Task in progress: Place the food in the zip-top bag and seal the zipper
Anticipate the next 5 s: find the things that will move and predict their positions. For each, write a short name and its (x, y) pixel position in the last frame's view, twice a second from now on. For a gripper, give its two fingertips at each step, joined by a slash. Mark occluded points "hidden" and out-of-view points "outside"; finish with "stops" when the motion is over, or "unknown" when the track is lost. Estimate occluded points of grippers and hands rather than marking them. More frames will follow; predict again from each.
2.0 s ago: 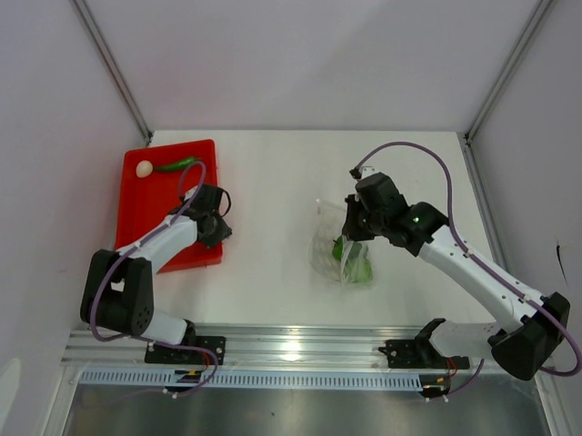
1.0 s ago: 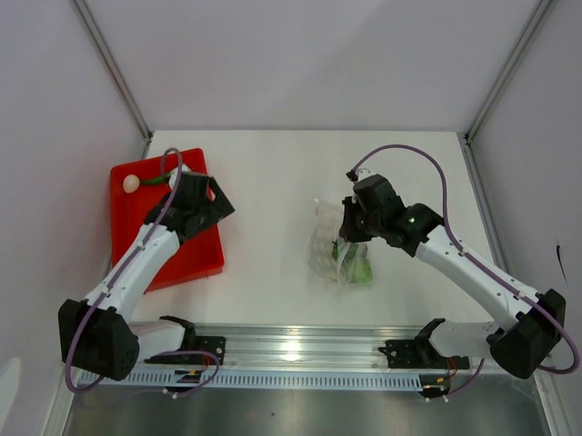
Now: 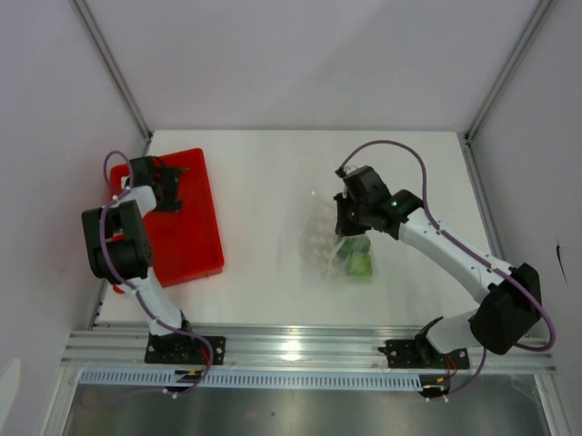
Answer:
robot's left gripper: (182, 200)/(181, 175) (171, 184)/(168, 161) (170, 184)/(168, 165) (165, 183)/(164, 165) (167, 181)/(167, 171) (167, 177)/(167, 172) (175, 188)/(175, 188) (170, 181)/(171, 170) (168, 182)/(171, 168) (169, 183)/(174, 170) (172, 182)/(177, 170)
robot's right gripper: (337, 231)/(337, 231) (336, 227)/(336, 227) (335, 225)/(335, 225) (334, 222)/(334, 222) (333, 221)/(333, 221) (334, 220)/(334, 220) (335, 219)/(335, 219) (336, 221)/(336, 221) stops

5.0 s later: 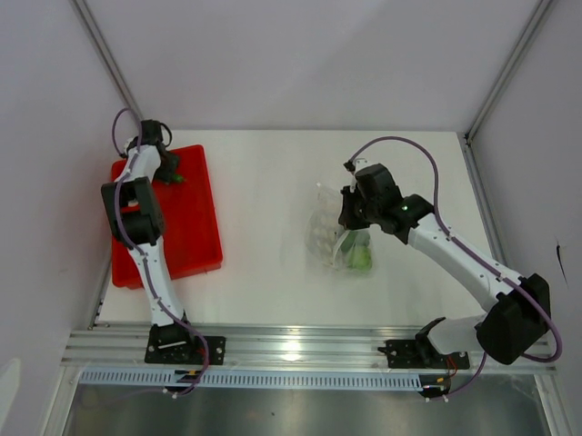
long green chili pepper: (164, 173) (165, 174) (167, 178) (190, 177) (244, 190) (297, 229) (315, 248) (328, 238) (331, 225) (335, 241) (335, 232)
robot's left gripper: (172, 182)/(177, 170) (175, 187)/(179, 178) (177, 190)/(180, 184) (194, 184)/(196, 178) (265, 205)/(269, 201) (290, 254)/(292, 256) (305, 269)/(307, 269) (319, 258)/(323, 256) (326, 240)/(331, 238) (316, 240)/(339, 231) (300, 222)/(325, 216)

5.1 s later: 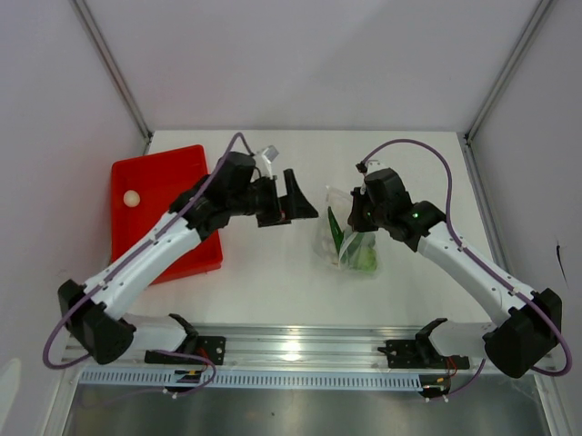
long green chili pepper: (335, 231) (335, 232) (334, 234) (333, 237) (331, 241) (329, 242) (328, 243) stops
robot's left gripper: (292, 219)/(316, 213) (202, 194)/(231, 179) (159, 216)/(183, 200) (130, 198)/(155, 186) (128, 185)/(155, 182) (124, 193)/(151, 192) (124, 199)/(149, 199) (122, 195)/(147, 195) (120, 195)/(144, 197) (124, 196)/(142, 198) (127, 198)/(139, 199)
robot's right gripper: (350, 220)/(350, 220) (349, 221)/(349, 221) (344, 220)/(344, 220) (341, 222)/(341, 222) (336, 228)/(336, 228) (334, 230)/(334, 230) stops

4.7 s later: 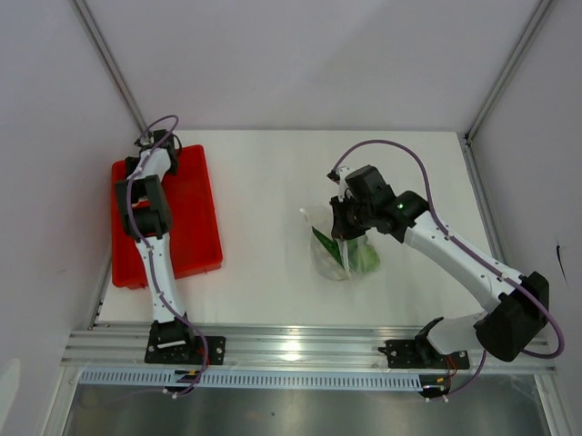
white egg: hidden hidden hidden hidden (194, 175) (246, 195) (296, 226) (319, 242) (321, 257) (332, 266) (338, 270)
clear zip-top bag: (341, 245) (340, 246) (340, 246) (340, 246) (340, 243) (339, 241) (335, 239) stops
dark green bell pepper: (350, 247) (349, 248) (348, 248) (348, 248) (348, 246) (348, 245) (339, 243) (336, 243) stops
light green round fruit: (366, 259) (365, 259) (365, 259) (365, 259) (365, 259) (365, 259) (355, 260) (351, 260) stops
robot's left gripper: (124, 196)/(141, 198) (126, 198)/(138, 199) (126, 198)/(138, 198) (134, 192)/(146, 192) (178, 174)/(192, 173) (242, 193)/(255, 194) (294, 230)/(302, 234) (318, 242)/(326, 244) (312, 239)/(327, 242) (302, 228)/(322, 233) (288, 233)/(306, 238)
robot's right gripper: (332, 234)/(332, 234) (333, 233)/(333, 233) (332, 233)/(332, 233) (331, 234)/(331, 234) (334, 231)/(334, 231) (336, 227)/(336, 227) stops

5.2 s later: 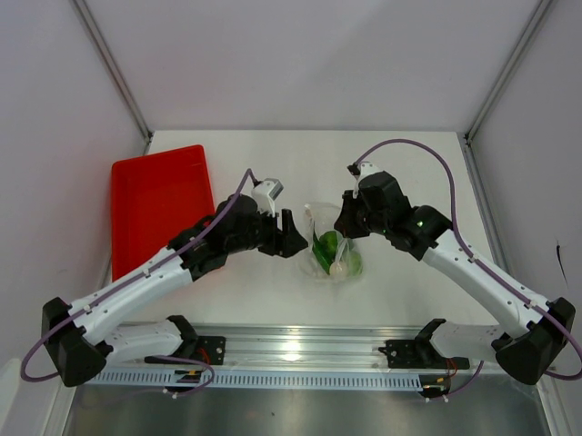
long green chili pepper: (320, 253) (323, 255) (324, 257) (325, 259) (326, 260) (326, 258) (325, 259) (323, 260) (312, 267) stops
white egg: (338, 271) (341, 272) (341, 273) (339, 276) (341, 278) (342, 277) (341, 278) (338, 282) (326, 293) stops
clear zip-top bag: (332, 243) (333, 245) (331, 246) (330, 247) (330, 248) (330, 246) (329, 247) (326, 248) (320, 254) stops
dark green bell pepper: (334, 244) (335, 246) (330, 251) (330, 253) (331, 253) (331, 253) (330, 254) (328, 256) (324, 266) stops
light green round fruit: (350, 263) (353, 264) (349, 268) (344, 267) (343, 267) (343, 266) (342, 267) (339, 271) (330, 284) (330, 288) (329, 290)
robot's left gripper: (289, 238)/(307, 243) (304, 244)/(311, 246) (312, 241)/(312, 241) (316, 243)/(316, 243) (317, 243)/(317, 243) (316, 240)/(316, 240) (316, 241)/(316, 241) (316, 240)/(316, 240) (318, 242)/(318, 242) (319, 244)/(323, 245) (316, 239)/(325, 240)
robot's right gripper: (335, 225)/(335, 225) (337, 227)/(337, 227) (329, 239)/(346, 236) (328, 244)/(344, 240) (339, 244)/(343, 243) (336, 244)/(349, 239) (345, 234)/(358, 232) (337, 246)/(337, 246) (322, 256)/(322, 256) stops

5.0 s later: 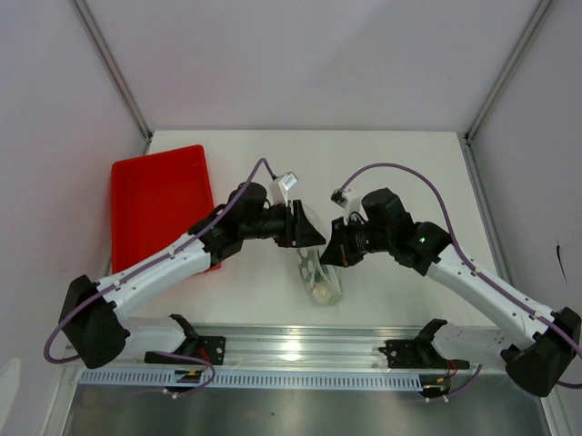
long green chili pepper: (309, 269) (311, 265) (311, 263) (318, 261) (315, 262) (315, 272) (307, 279) stops
white egg: (322, 292) (318, 292) (319, 291) (315, 290) (307, 293) (300, 307) (292, 307) (292, 315) (291, 318) (290, 316) (288, 314)
clear zip-top bag: (318, 257) (320, 257) (321, 256) (324, 254) (321, 262) (316, 277) (308, 278) (308, 283) stops
dark green bell pepper: (322, 270) (325, 269) (326, 268) (331, 265) (334, 269) (331, 284) (321, 280) (324, 286) stops
light green round fruit: (329, 290) (329, 289) (329, 289) (330, 288) (326, 295) (319, 310) (309, 305) (311, 313) (311, 316) (309, 314) (308, 311)
robot's left gripper: (317, 240)/(325, 240) (316, 237)/(325, 237) (318, 236)/(322, 236) (321, 236)/(321, 236) (316, 244)/(316, 244) (311, 261)/(311, 261) (305, 264)/(305, 264) stops
robot's right gripper: (320, 260)/(320, 260) (318, 263)/(318, 263) (319, 261)/(319, 261) (315, 264)/(328, 256) (343, 242)/(358, 237) (337, 236)/(347, 227) (337, 242)/(340, 230) (337, 232)/(337, 218) (332, 239)/(327, 224) (328, 236)/(322, 219) (320, 248)/(316, 243)

